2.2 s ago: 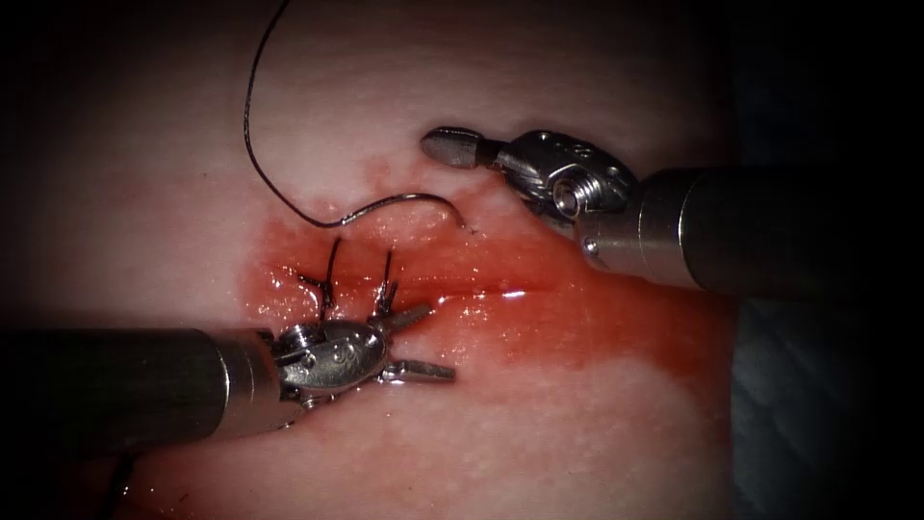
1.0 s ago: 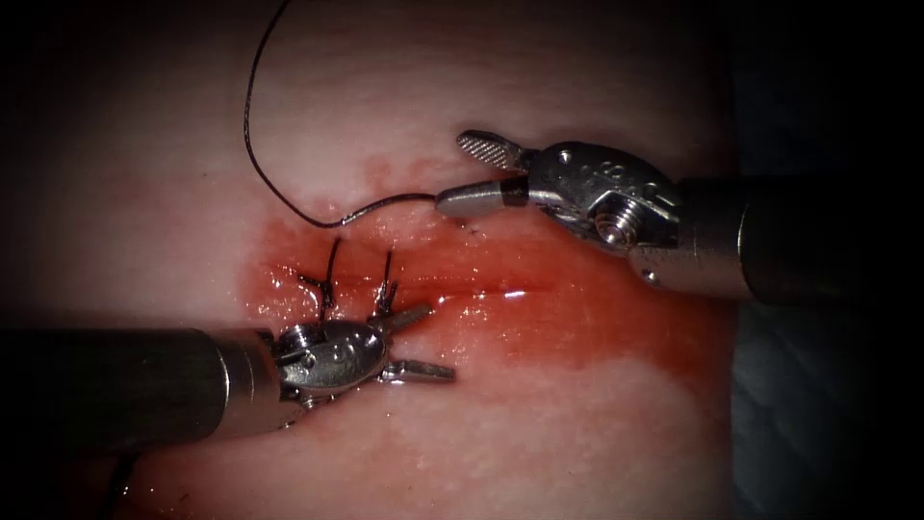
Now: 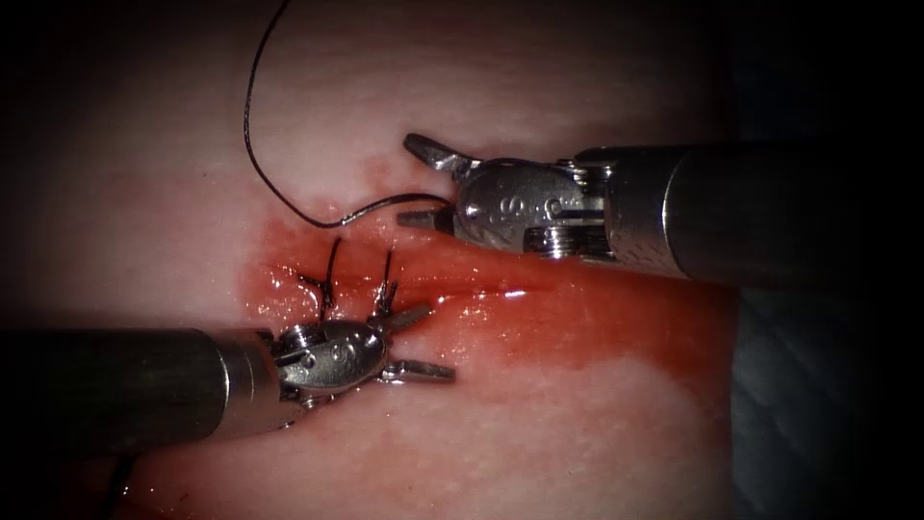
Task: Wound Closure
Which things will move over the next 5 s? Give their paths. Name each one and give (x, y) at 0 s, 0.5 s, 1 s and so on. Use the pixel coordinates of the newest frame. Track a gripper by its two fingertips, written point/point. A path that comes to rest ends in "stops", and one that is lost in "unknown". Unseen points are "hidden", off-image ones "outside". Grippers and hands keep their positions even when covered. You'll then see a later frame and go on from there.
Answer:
curved suture needle: (410, 214) (410, 214) (412, 213) (427, 210) (459, 205) (474, 198) (461, 187) (445, 179) (445, 169) (446, 157) (446, 146)
black suture thread: (251, 130) (251, 130) (254, 128) (293, 124) (395, 111) (461, 89) (434, 75) (403, 68) (411, 56) (421, 44) (430, 32)
right gripper: (406, 139)/(397, 220) (384, 146)/(380, 221) (382, 160)/(378, 203) (399, 167)/(394, 189) (436, 160)/(430, 185) (453, 146)/(447, 172) (434, 128)/(428, 154) (413, 117)/(406, 142) (415, 104)/(406, 129) (417, 88)/(407, 111) (419, 72)/(407, 92)

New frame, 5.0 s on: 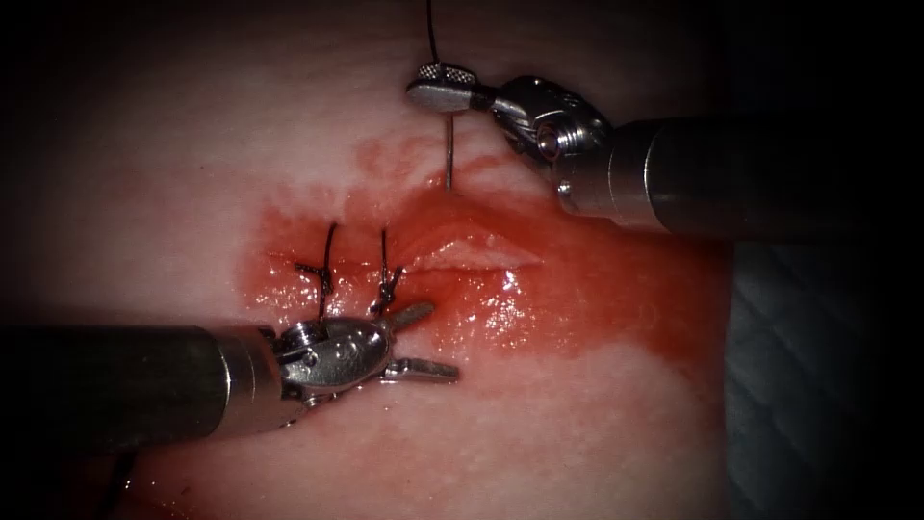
curved suture needle: (446, 146) (443, 142) (443, 136) (445, 130) (449, 130) (449, 145) (441, 163) (424, 179) (417, 209) (414, 246) (411, 283)
black suture thread: (430, 32) (424, 30) (420, 25) (422, 19) (427, 16) (424, 21) (409, 28) (390, 34) (385, 48) (387, 65) (388, 82)
right gripper: (419, 72)/(407, 92) (412, 70)/(402, 91) (410, 64)/(400, 84) (411, 53)/(401, 72) (413, 50)/(405, 66) (411, 69)/(405, 79) (399, 95)/(395, 101) (378, 108)/(375, 114) (374, 136)/(371, 142) (377, 172)/(374, 178) (381, 208)/(378, 214)

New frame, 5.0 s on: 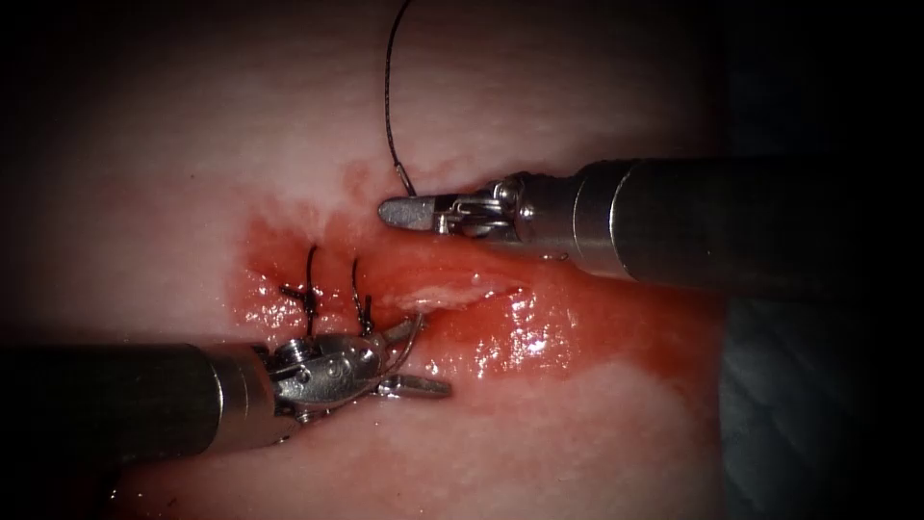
curved suture needle: (411, 283) (409, 287) (416, 272) (435, 246) (440, 256) (448, 261) (452, 261) stops
black suture thread: (388, 82) (379, 85) (392, 81) (458, 57) (477, 65) (481, 71) (485, 71) (488, 71) (489, 71) (485, 70) (479, 73)
left gripper: (422, 321)/(450, 390) (423, 321)/(450, 390) (428, 313)/(450, 383) (429, 311)/(453, 379) (429, 311)/(453, 378) (436, 314)/(459, 376) (439, 321)/(450, 368) (442, 326)/(443, 362) (450, 319)/(453, 368) (465, 315)/(466, 354) (477, 312)/(478, 339)
right gripper: (381, 208)/(378, 214) (368, 206)/(366, 211) (370, 179)/(366, 185) (410, 134)/(405, 143) (481, 109)/(469, 133) (512, 119)/(500, 151) (513, 131)/(502, 168) (511, 141)/(501, 180) (512, 147)/(503, 187) stops

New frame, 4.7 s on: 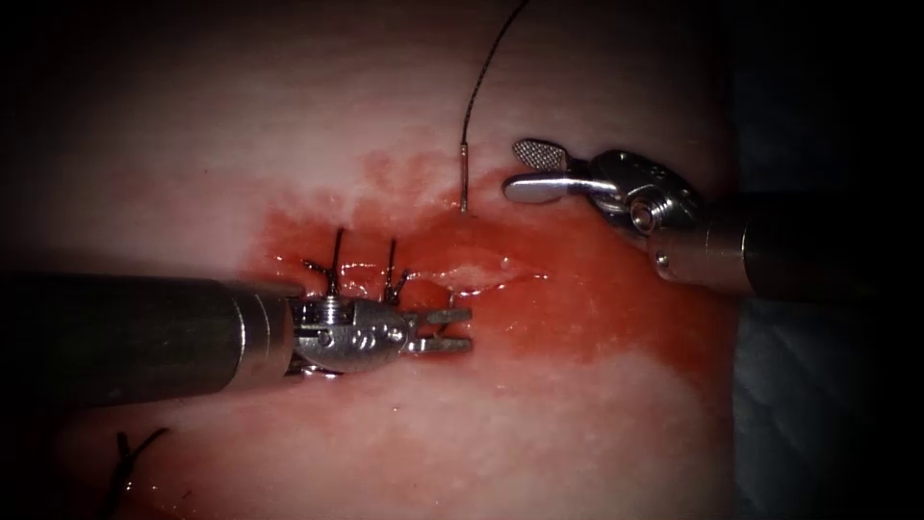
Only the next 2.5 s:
curved suture needle: (458, 254) (459, 263) (455, 276) (439, 288) (405, 246) (371, 137)
black suture thread: (482, 69) (476, 75) (489, 91) (517, 117) (505, 134) (468, 142)
left gripper: (472, 313)/(472, 344) (481, 311)/(482, 335) (476, 307)/(477, 330) (465, 288)/(462, 303) (438, 245)/(435, 259) (411, 139)/(413, 166)
right gripper: (513, 149)/(504, 189) (513, 149)/(504, 189) (513, 149)/(505, 190) (514, 164)/(508, 205) (515, 168)/(509, 209) (514, 173)/(509, 213)

